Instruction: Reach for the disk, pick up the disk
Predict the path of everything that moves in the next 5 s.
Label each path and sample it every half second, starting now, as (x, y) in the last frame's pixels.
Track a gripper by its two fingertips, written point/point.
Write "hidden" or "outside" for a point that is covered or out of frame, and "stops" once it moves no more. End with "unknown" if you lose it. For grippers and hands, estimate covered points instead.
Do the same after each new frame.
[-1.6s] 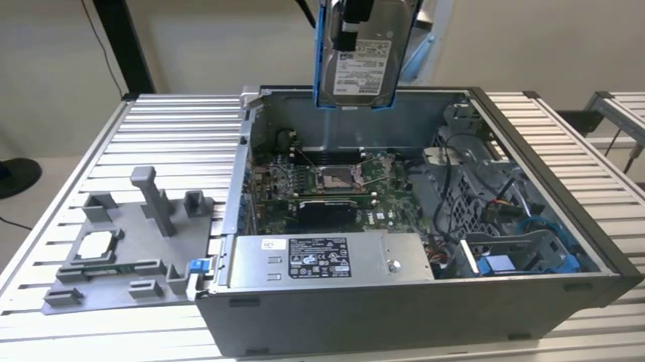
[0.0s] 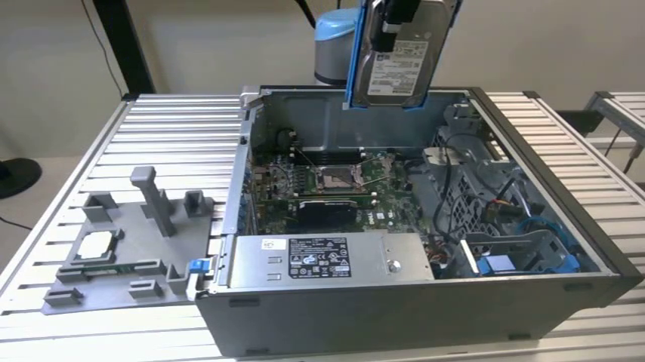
hard disk in blue caddy: (397, 46) (407, 46) (417, 46) (427, 45) (436, 46) (445, 46) (453, 48) (459, 50) (464, 52) (467, 52) (471, 52)
gripper: (392, 47)/(392, 47) (401, 47)/(401, 47) (411, 48)/(411, 48) (421, 48)/(421, 48) (429, 48)/(429, 48) (438, 48)/(438, 48) (445, 50)/(445, 50) (452, 53)/(452, 53) (456, 54)/(456, 54) stops

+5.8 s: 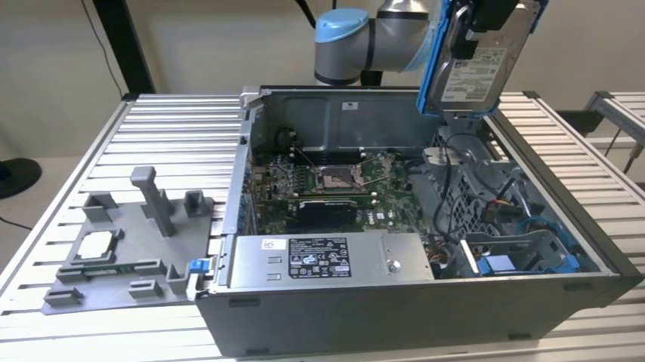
hard disk in blue caddy: (477, 52) (484, 52) (487, 52) (488, 53) (490, 54) (494, 57) (498, 60) (501, 63) (506, 66) (510, 69) (514, 72)
gripper: (469, 54)/(469, 54) (476, 55)/(476, 55) (478, 55)/(478, 55) (478, 55)/(478, 55) (480, 57)/(480, 57) (483, 60)/(483, 60) (487, 64)/(487, 64) (490, 67)/(490, 67) (493, 70)/(493, 70) (497, 74)/(497, 74) (501, 77)/(501, 77)

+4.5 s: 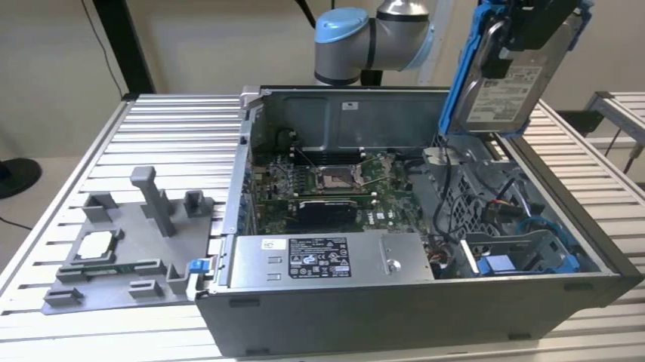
hard disk in blue caddy: (510, 69) (514, 72) (518, 74) (521, 77) (525, 80) (529, 83) (532, 85) (537, 88) (541, 91) (544, 94) (547, 96)
gripper: (497, 74)/(497, 74) (501, 77)/(501, 77) (504, 80)/(504, 80) (507, 83)/(507, 83) (510, 85)/(510, 85) (514, 88)/(514, 88) (517, 91)/(517, 91) (520, 93)/(520, 93) (523, 96)/(523, 96) (527, 99)/(527, 99) (530, 101)/(530, 101)

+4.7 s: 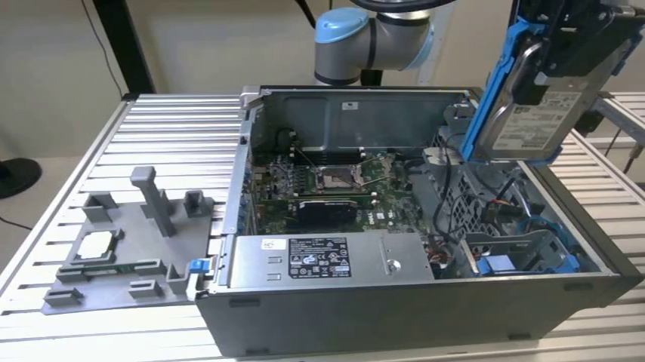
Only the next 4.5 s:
hard disk in blue caddy: (545, 95) (549, 97) (553, 100) (556, 103) (561, 106) (566, 111) (574, 120) (580, 129) (584, 137) (587, 140)
gripper: (528, 100)/(528, 100) (531, 102)/(531, 102) (535, 105)/(535, 105) (539, 107)/(539, 107) (542, 110)/(542, 110) (548, 116)/(548, 116) (557, 126)/(557, 126) (563, 136)/(563, 136) (569, 145)/(569, 145) (571, 147)/(571, 147)

